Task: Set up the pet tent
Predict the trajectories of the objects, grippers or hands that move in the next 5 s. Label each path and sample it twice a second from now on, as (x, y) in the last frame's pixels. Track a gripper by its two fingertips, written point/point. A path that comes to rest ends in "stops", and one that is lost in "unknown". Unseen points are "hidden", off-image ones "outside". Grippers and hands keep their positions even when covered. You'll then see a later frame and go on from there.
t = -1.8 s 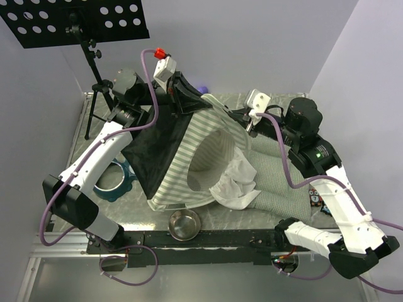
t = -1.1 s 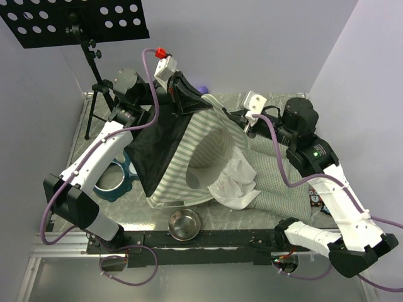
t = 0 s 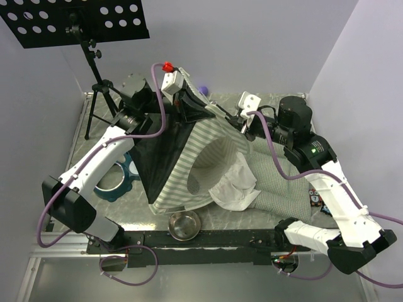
green striped pet tent: (191, 150) (192, 151) (191, 150) (189, 140) (194, 136) (201, 131) (203, 127) (203, 125) (202, 123) (205, 121) (238, 102)
robot's left gripper: (215, 113)/(215, 114) (217, 115)/(217, 115) (221, 120)/(221, 121) (210, 102)/(210, 103) (208, 88)/(208, 88) (206, 78)/(206, 79) (203, 68)/(204, 69) (204, 67)/(204, 68) (205, 66)/(205, 67) (205, 66)/(206, 66) (188, 50)/(198, 68)
robot's right gripper: (227, 120)/(227, 120) (228, 123)/(228, 123) (227, 125)/(227, 124) (243, 136)/(256, 118) (240, 157)/(251, 145) (244, 143)/(258, 138) (244, 155)/(259, 149) (242, 143)/(255, 145) (239, 136)/(252, 140) (242, 131)/(242, 132) (262, 114)/(262, 114)

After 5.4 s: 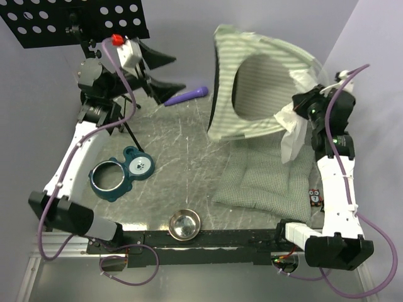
green striped pet tent: (264, 86) (283, 68) (298, 52) (299, 53) (296, 59) (289, 70) (278, 93) (265, 123) (259, 121) (248, 120) (236, 121)
green checked cushion: (266, 176) (266, 177) (267, 178) (267, 178) (254, 172) (217, 176) (194, 184) (186, 192) (204, 181) (215, 161) (208, 165)
robot's left gripper: (176, 59)/(186, 84) (232, 142)/(229, 164) (273, 154)/(271, 173) (269, 171)/(269, 180) (249, 167)/(249, 168) (223, 166)/(223, 166) (195, 174)/(195, 174) (195, 179)/(195, 179) (205, 180)/(205, 180) (209, 141)/(209, 141) (207, 142)/(213, 152)
robot's right gripper: (296, 97)/(296, 97) (317, 78)/(317, 78) (329, 73)/(329, 73) (330, 72)/(330, 72) (329, 75)/(329, 75) (326, 82)/(326, 82) (326, 85)/(326, 85) (300, 106)/(300, 106) (293, 113)/(293, 113) (260, 130)/(260, 130) (242, 132)/(242, 132)

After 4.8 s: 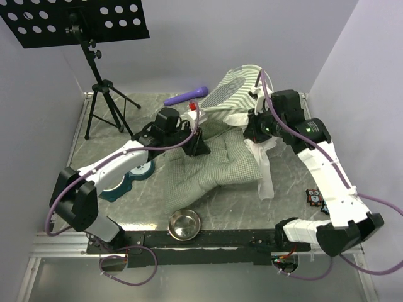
green striped pet tent: (239, 121) (230, 120) (229, 119) (229, 119) (232, 118) (236, 118) (236, 120) (233, 120) (235, 120) (242, 122) (238, 123)
green checked cushion: (210, 162) (205, 170) (205, 168) (203, 166) (204, 162) (207, 163) (206, 162) (208, 161) (213, 158) (220, 152) (215, 152)
steel bowl: (184, 225) (183, 223) (186, 230) stops
robot's left gripper: (208, 148)/(210, 151) (197, 144)/(204, 163) (214, 193)/(213, 216) (215, 192)/(215, 193) (214, 134)/(214, 134) (224, 130)/(225, 130) (193, 126)/(206, 143) (163, 164)/(181, 169) (188, 153)/(188, 153) (208, 131)/(210, 132) (193, 123)/(204, 143)
robot's right gripper: (245, 134)/(245, 134) (238, 127)/(238, 127) (240, 125)/(240, 125) (239, 125)/(239, 125) (236, 126)/(236, 126) (233, 125)/(233, 125) (235, 124)/(235, 124) (236, 123)/(236, 123) (236, 124)/(236, 124) (233, 123)/(233, 123) (233, 121)/(233, 121)

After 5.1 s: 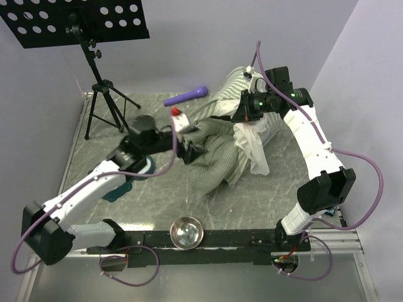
green striped pet tent: (237, 123) (239, 123) (242, 123) (240, 124) (239, 123) (243, 121) (244, 120) (241, 120) (240, 121) (235, 120) (229, 120)
green checked cushion: (214, 152) (220, 149) (230, 138) (227, 144) (224, 142) (229, 137) (233, 133) (230, 135) (233, 133) (232, 131) (228, 132)
robot's left gripper: (199, 130)/(208, 150) (223, 166)/(223, 167) (236, 128)/(237, 128) (210, 119)/(225, 134) (185, 140)/(201, 146) (208, 134)/(208, 134) (211, 124)/(216, 126) (198, 122)/(207, 146) (225, 146)/(225, 146) (234, 139)/(239, 147) (203, 123)/(211, 144)
robot's right gripper: (233, 121)/(233, 121) (234, 123)/(234, 123) (232, 122)/(232, 122) (238, 122)/(238, 122) (234, 121)/(234, 121) (232, 117)/(232, 117) (234, 110)/(234, 110) (234, 113)/(234, 113) (230, 116)/(230, 116) (227, 108)/(227, 108) (229, 104)/(239, 112)

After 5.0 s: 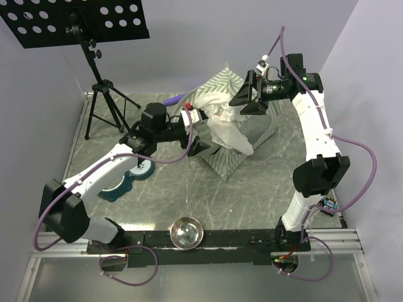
robot's left gripper: (203, 124)/(210, 146) (196, 144)/(202, 160) (206, 141)/(206, 142) (215, 134)/(215, 134) (210, 139)/(219, 152) (211, 128)/(215, 139) (219, 143)/(226, 160) (206, 123)/(216, 137) (218, 119)/(227, 133) (223, 120)/(231, 133) (217, 130)/(217, 130)
robot's right gripper: (229, 105)/(240, 113) (241, 135)/(253, 134) (224, 157)/(236, 152) (227, 147)/(227, 147) (237, 150)/(237, 150) stops

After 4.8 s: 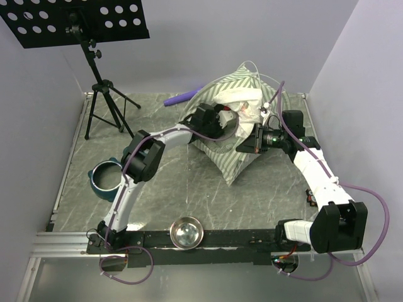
green striped pet tent: (235, 120) (234, 120) (237, 119) (243, 121) (239, 121) (235, 121) (236, 122) (240, 124) (255, 129) (252, 124) (254, 125)
green checked cushion: (232, 130) (230, 130) (233, 129) (237, 130) (235, 130) (232, 130) (233, 131) (235, 133) (248, 139) stops
robot's left gripper: (222, 132)/(222, 133) (205, 114)/(205, 114) (207, 112)/(218, 124) (219, 123)/(230, 134) (213, 128)/(213, 129) (202, 117)/(212, 126) (216, 125)/(224, 142) (206, 126)/(209, 149) (172, 121)/(186, 135) (173, 114)/(185, 128) (253, 86)/(258, 108)
robot's right gripper: (236, 149)/(236, 149) (239, 149)/(239, 149) (239, 148)/(239, 149) (239, 149)/(239, 149) (239, 150)/(239, 150) (239, 148)/(240, 148) (240, 150)/(240, 150) (251, 151)/(251, 151) (275, 155)/(275, 155) (272, 143)/(293, 140) (290, 131)/(307, 133)

